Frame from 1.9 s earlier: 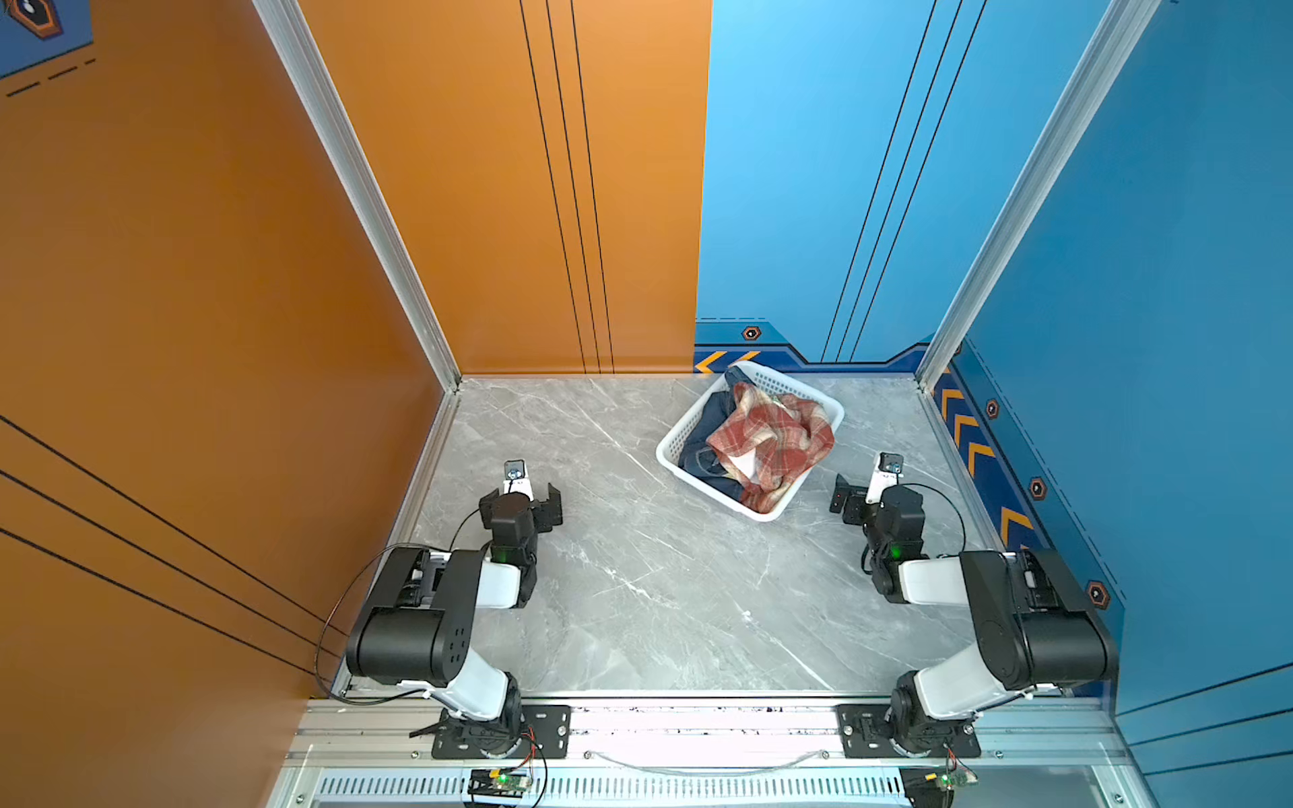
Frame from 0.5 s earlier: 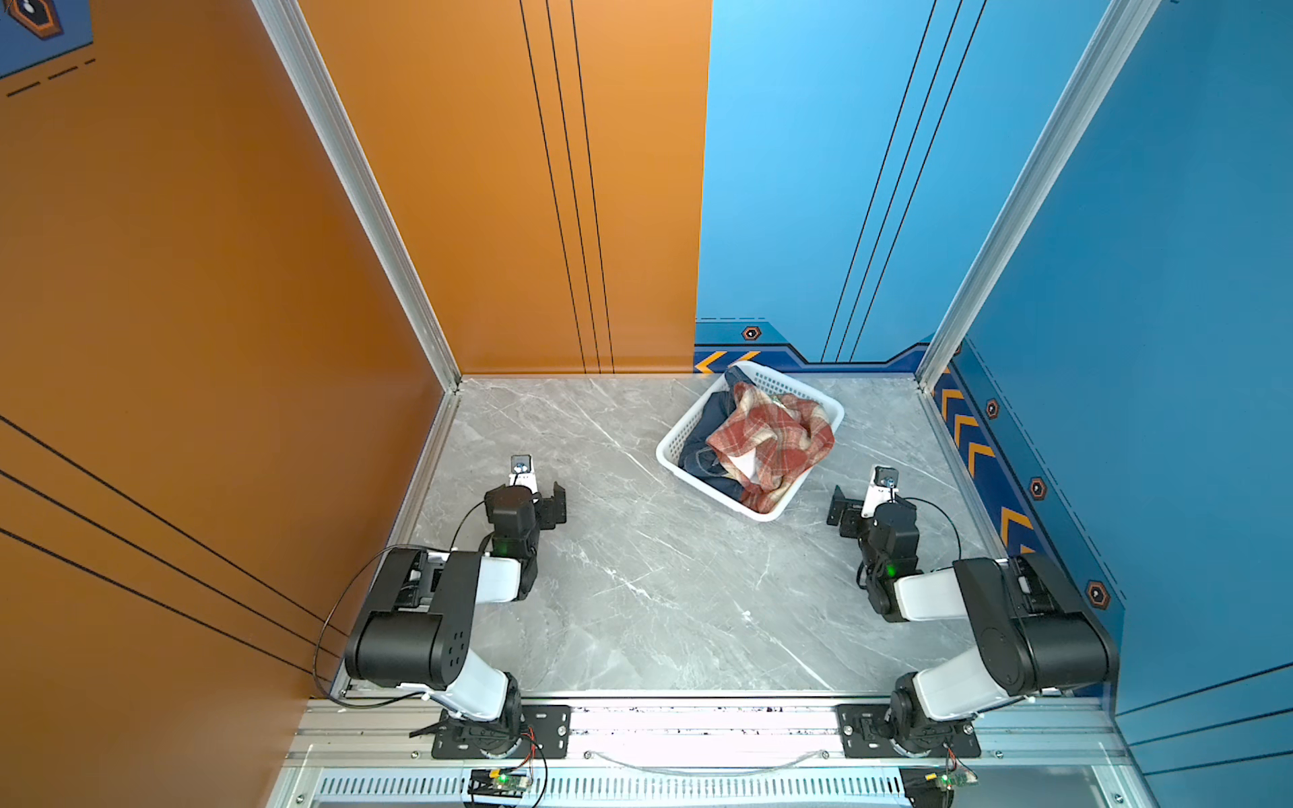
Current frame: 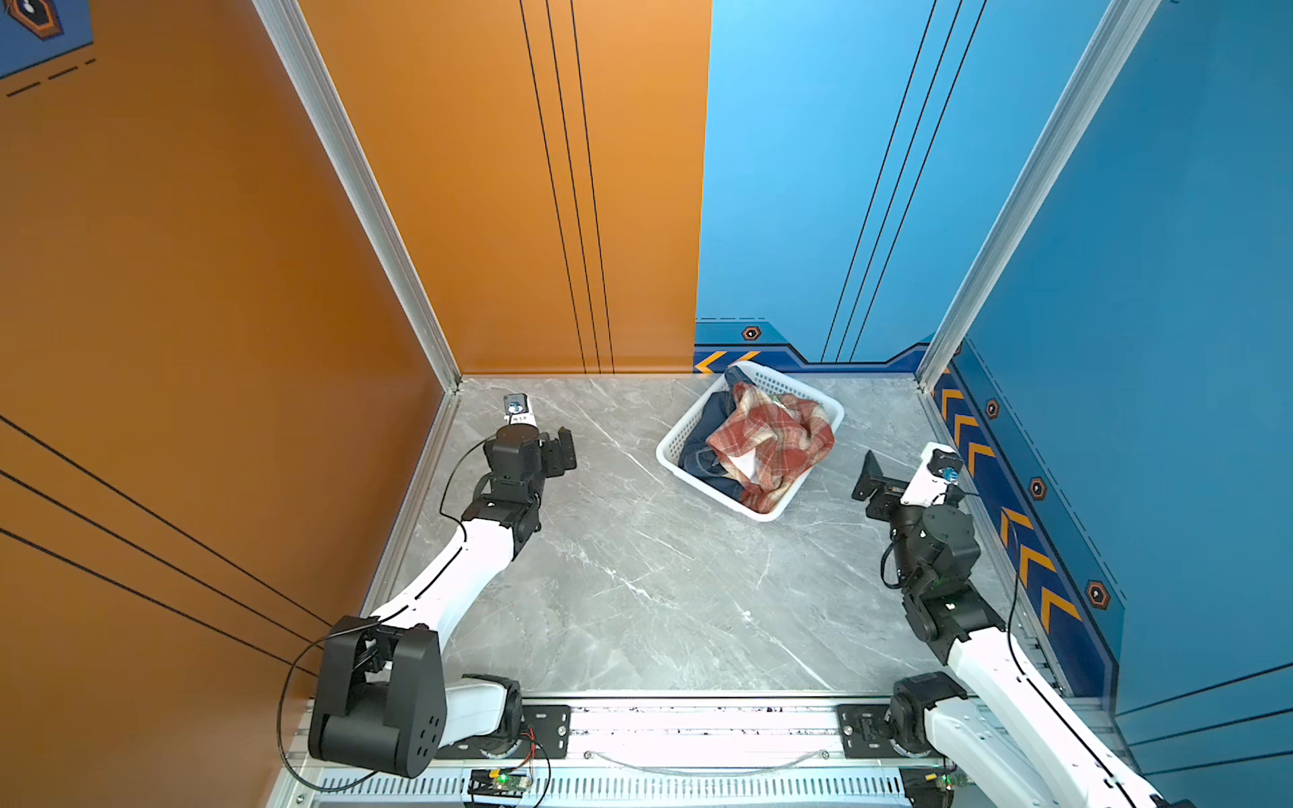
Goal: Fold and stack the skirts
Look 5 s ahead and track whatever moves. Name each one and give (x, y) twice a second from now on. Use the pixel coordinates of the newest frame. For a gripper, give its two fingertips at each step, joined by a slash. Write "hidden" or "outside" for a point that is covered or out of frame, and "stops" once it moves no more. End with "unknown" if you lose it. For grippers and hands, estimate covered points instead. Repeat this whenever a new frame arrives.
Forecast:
white plastic basket: (750, 440) (750, 440) (771, 430) (793, 420) (831, 409) (855, 405) (879, 400) stops
red plaid skirt: (770, 440) (770, 440) (787, 429) (804, 419) (832, 409) (850, 406) (869, 402) (869, 402) (883, 392) (890, 373) (884, 349)
dark blue denim skirt: (715, 438) (715, 438) (735, 419) (756, 399) (794, 380) (824, 381) (855, 382) stops
robot's left gripper: (511, 438)/(562, 431) (518, 453)/(567, 441) (507, 455)/(552, 438) (502, 455)/(545, 437) (504, 450)/(547, 431) (517, 453)/(559, 436) (555, 444)/(601, 436) (598, 461)/(643, 462) (601, 461)/(646, 463) (595, 460)/(641, 461) (583, 456)/(627, 453)
robot's right gripper: (866, 454)/(924, 466) (715, 498)/(751, 468) (693, 500)/(716, 471) (704, 475)/(709, 469) (750, 422)/(756, 419) (786, 380)/(814, 377) (816, 321)/(857, 320) (831, 352)/(870, 356) (871, 327)/(872, 327) (924, 267)/(925, 267) (925, 211)/(926, 212)

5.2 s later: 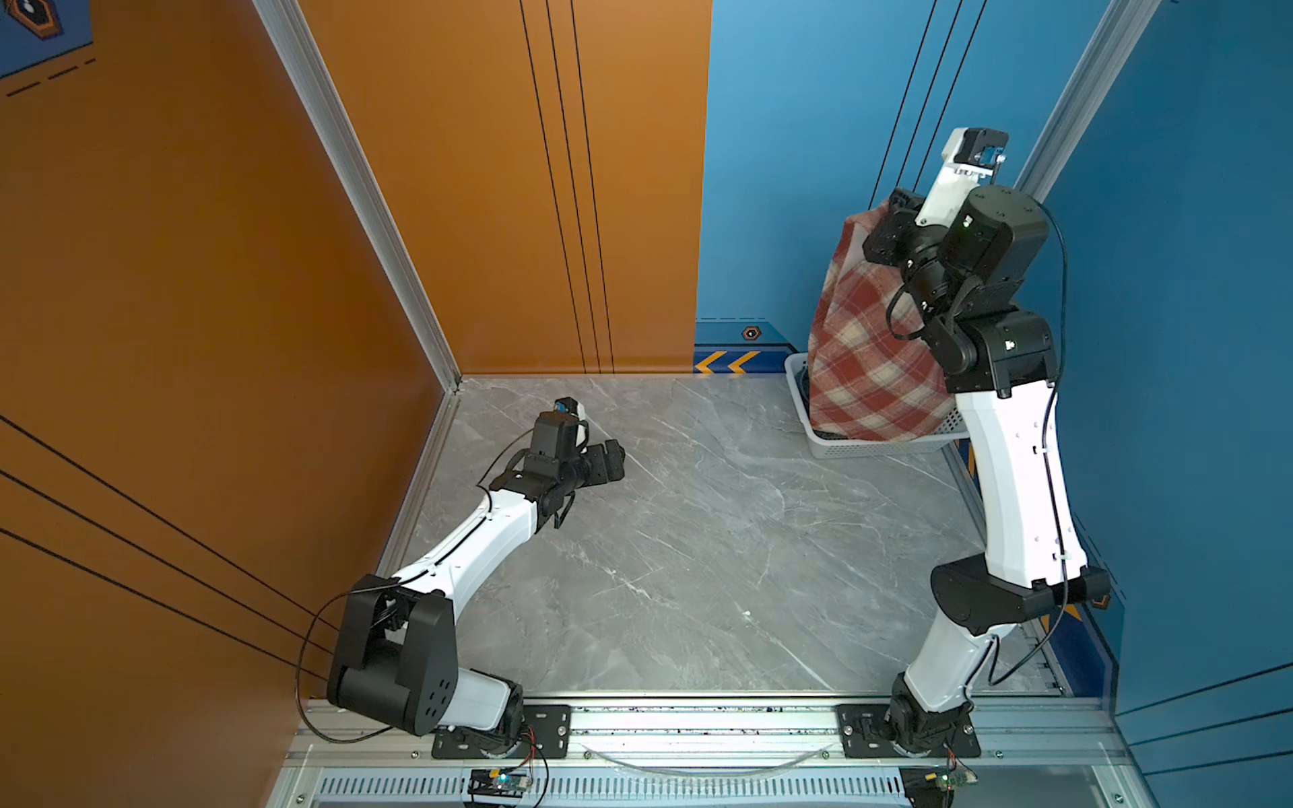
red plaid skirt: (875, 339) (748, 396) (673, 476) (669, 507) (669, 507) (672, 504) (686, 488) (691, 479) (689, 480) (689, 474) (675, 470)
robot's left gripper: (580, 459)/(622, 452) (562, 457)/(601, 443) (503, 455)/(539, 431) (526, 465)/(565, 447) (538, 530)/(576, 514) (569, 534)/(569, 534) (609, 422)/(611, 422) (648, 393)/(650, 393) (670, 378)/(672, 378) (669, 374)/(671, 373) (592, 326)/(593, 325)
robot's right gripper: (896, 192)/(897, 192) (829, 172)/(830, 172) (739, 380)/(787, 375) (725, 535)/(766, 524) (714, 595)/(750, 576) (712, 598)/(747, 576) (699, 598)/(728, 565) (665, 612)/(693, 572) (645, 601)/(682, 573) (660, 553)/(664, 551) (739, 484)/(741, 483)

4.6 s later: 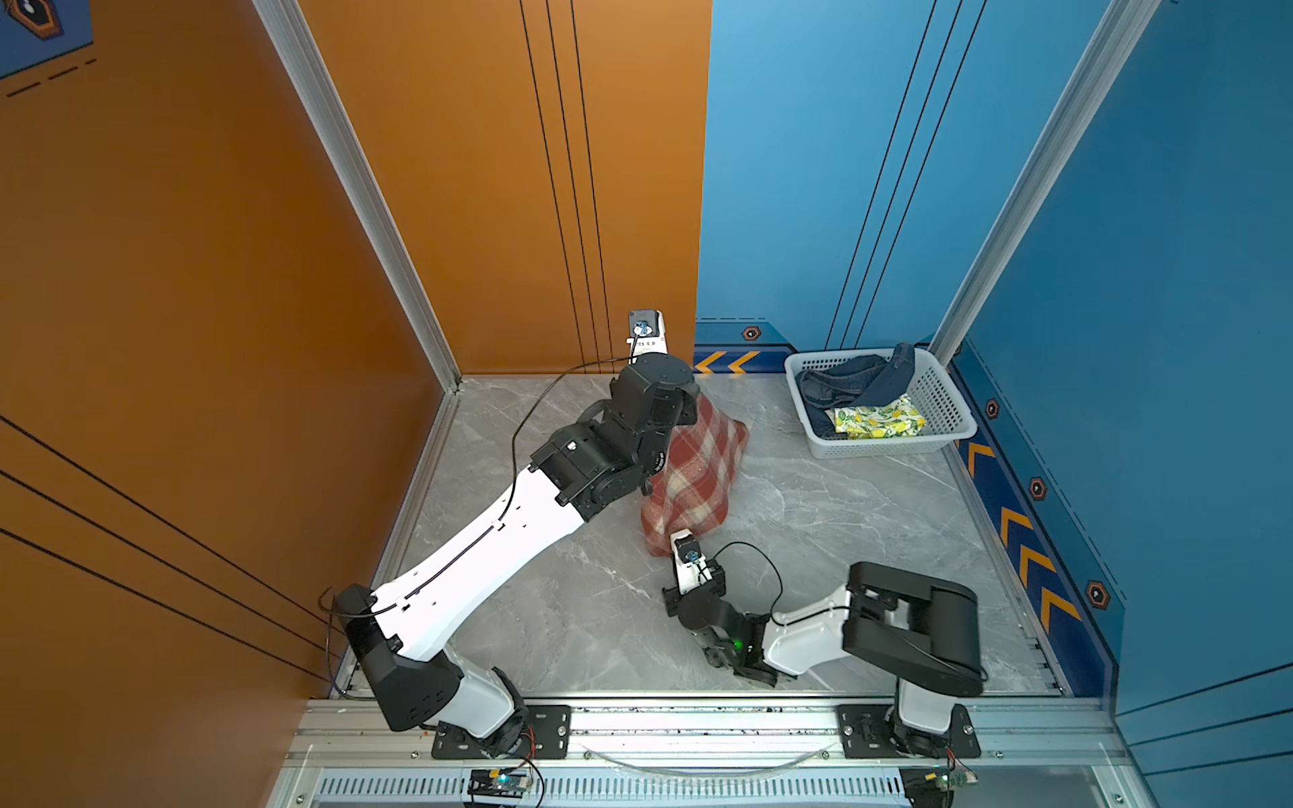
red plaid skirt: (689, 471) (670, 470) (650, 469) (649, 470) (652, 467) (656, 464) (659, 461) (659, 461) (657, 459) (669, 448) (680, 426)
robot's left gripper: (661, 363)/(663, 363) (567, 321)/(569, 321) (522, 342)/(524, 341) (530, 334)/(532, 333) (573, 358)/(606, 348) (562, 456)/(604, 443) (547, 538)/(590, 524) (540, 545)/(576, 530) (553, 533)/(556, 532) (545, 471)/(547, 470) (526, 337)/(527, 336)
robot's right gripper: (673, 548)/(674, 548) (779, 457)/(780, 456) (796, 459)/(797, 459) (780, 424)/(781, 423) (737, 397)/(774, 399) (731, 484)/(768, 483) (738, 526)/(772, 530) (733, 518)/(758, 523) (742, 515)/(743, 515) (766, 463)/(767, 463) (801, 319)/(803, 320)

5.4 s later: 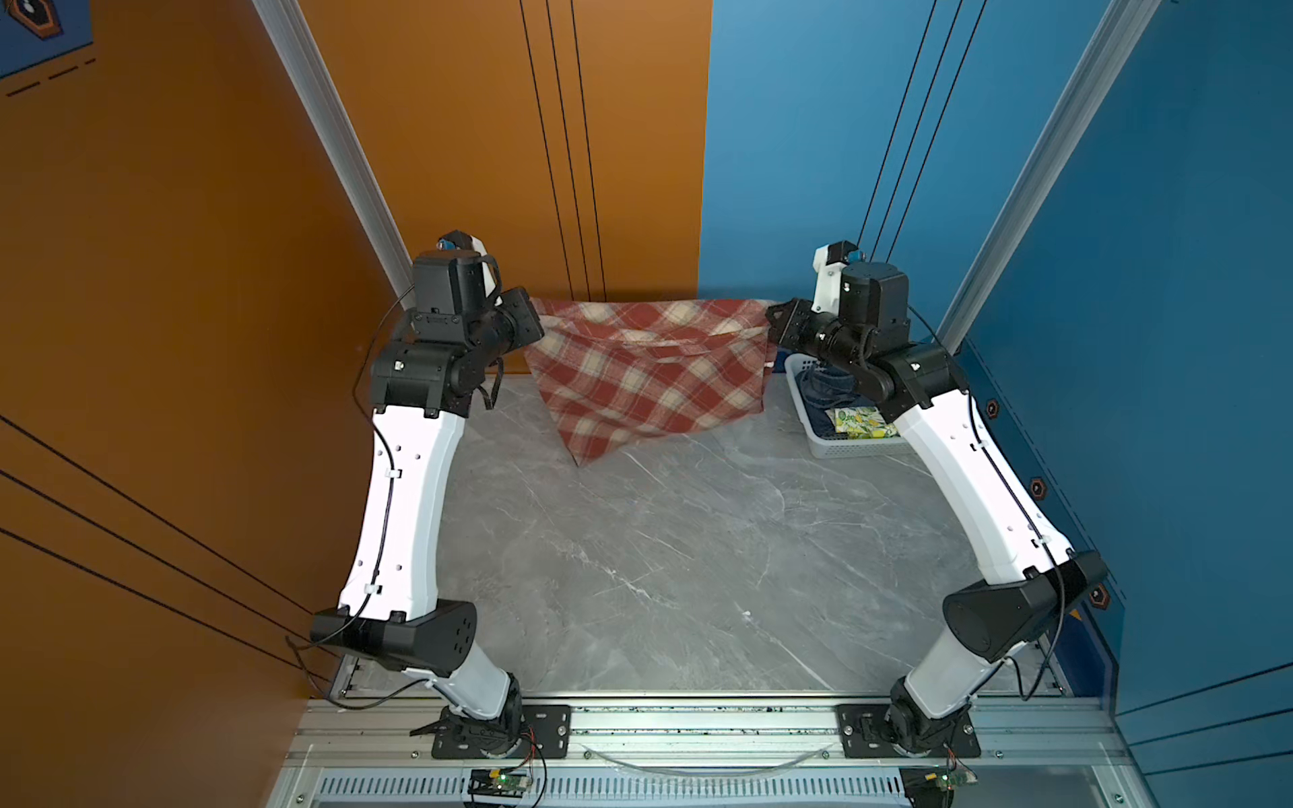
red plaid skirt: (651, 370) (654, 449) (653, 497) (653, 497) (653, 500) (660, 522) (667, 540) stops
robot's left gripper: (521, 309)/(523, 309) (516, 559)/(556, 540) (539, 462)/(588, 446) (584, 502)/(631, 497) (587, 544)/(633, 540) (585, 573)/(632, 568) (569, 610)/(618, 601) (567, 623)/(615, 614) (566, 606)/(617, 599) (581, 442)/(630, 436) (579, 397)/(610, 392)
robot's right gripper: (772, 312)/(773, 312) (756, 530)/(793, 534) (733, 468)/(768, 473) (714, 475)/(741, 477) (712, 497)/(739, 497) (724, 532)/(752, 529) (731, 558)/(760, 555) (736, 558)/(766, 555) (737, 515)/(769, 516) (744, 473)/(774, 480) (745, 466)/(774, 473)

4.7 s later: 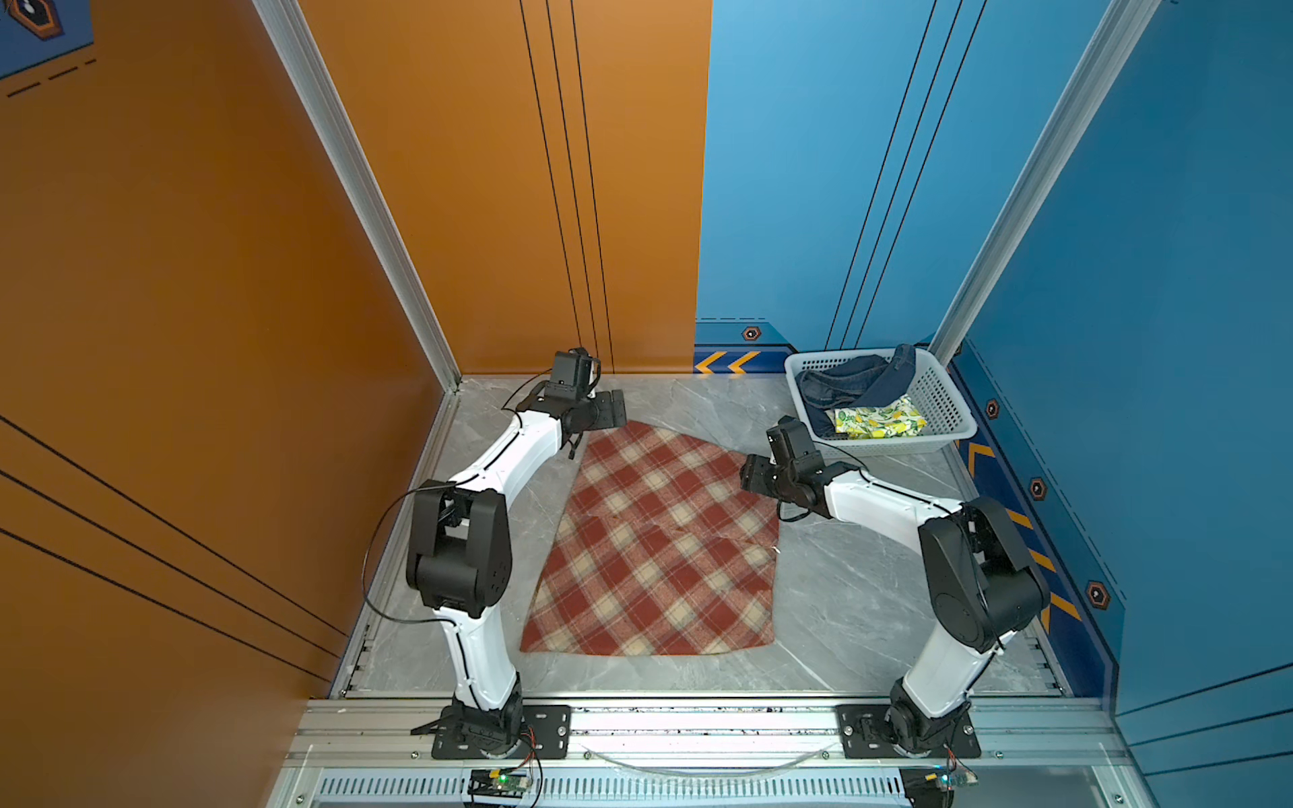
robot's left gripper: (579, 411)/(621, 406) (589, 400)/(613, 395) (597, 413)/(618, 408) (611, 415)/(612, 414) (608, 417)/(609, 416) (604, 418)/(605, 417) (603, 419)/(604, 418) (601, 421)/(602, 420) (596, 419)/(598, 419) (564, 424)/(566, 423) (565, 425)/(566, 424)
robot's right gripper: (742, 471)/(771, 479) (749, 461)/(779, 468) (760, 469)/(790, 477) (769, 472)/(799, 481) (770, 472)/(796, 486) (769, 447)/(785, 463) (770, 445)/(785, 461) (770, 446)/(784, 461) (767, 462)/(785, 476) (750, 436)/(768, 450) (732, 439)/(750, 452)

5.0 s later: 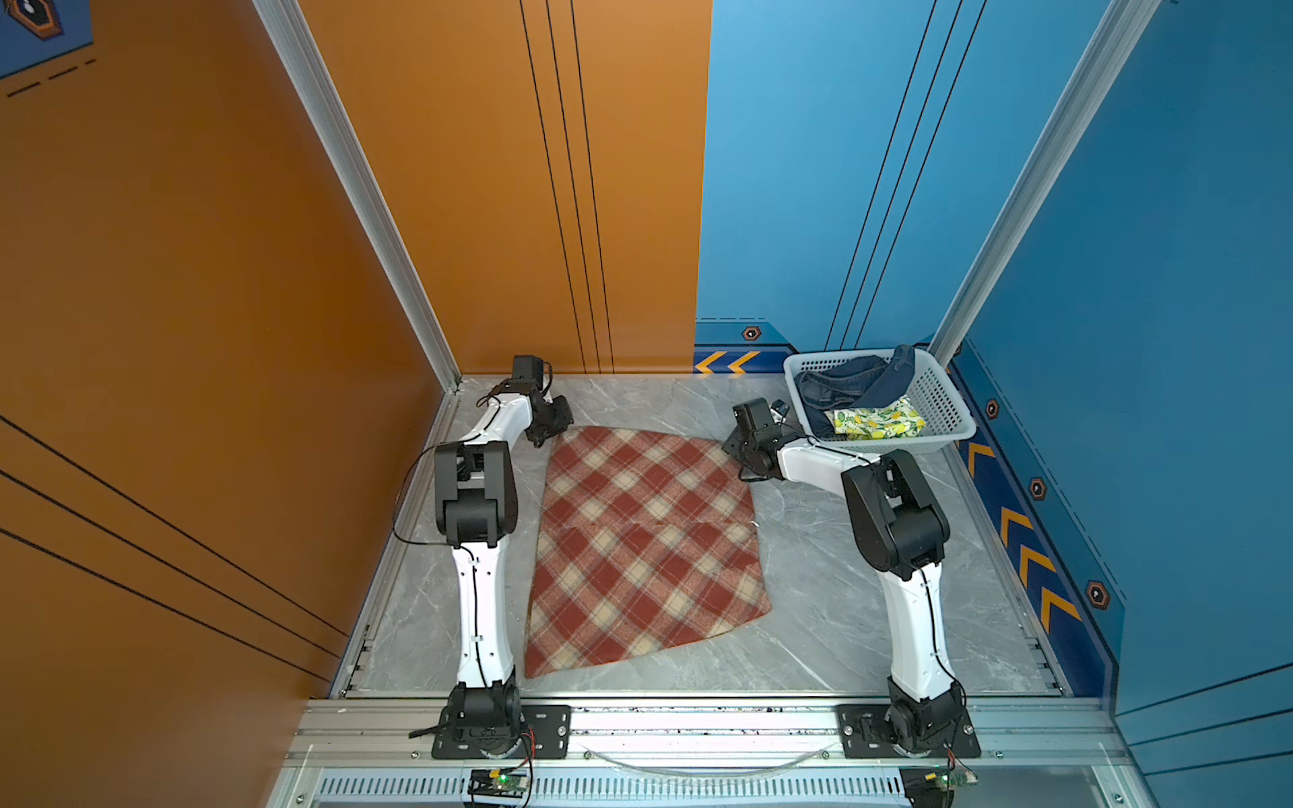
red plaid skirt: (640, 545) (640, 545) (632, 529) (649, 499) (659, 515) (659, 529) (659, 537) (659, 537) (659, 540) (660, 548) (661, 555)
robot's left gripper: (565, 425)/(566, 424) (565, 424)/(566, 424) (563, 400)/(565, 400) (555, 390)/(556, 389) (557, 440)/(558, 439) (547, 501)/(548, 500) (532, 577)/(562, 556) (545, 571)/(556, 564) (550, 544)/(551, 543) (549, 566)/(550, 565) (547, 581)/(548, 580)
robot's right gripper: (732, 439)/(750, 452) (733, 440)/(743, 447) (736, 437)/(738, 438) (743, 400)/(745, 401) (760, 433)/(761, 434) (765, 472)/(767, 473) (770, 532)/(800, 537) (756, 538)/(779, 544) (755, 518)/(756, 518) (768, 540)/(769, 540) (772, 557)/(773, 557)

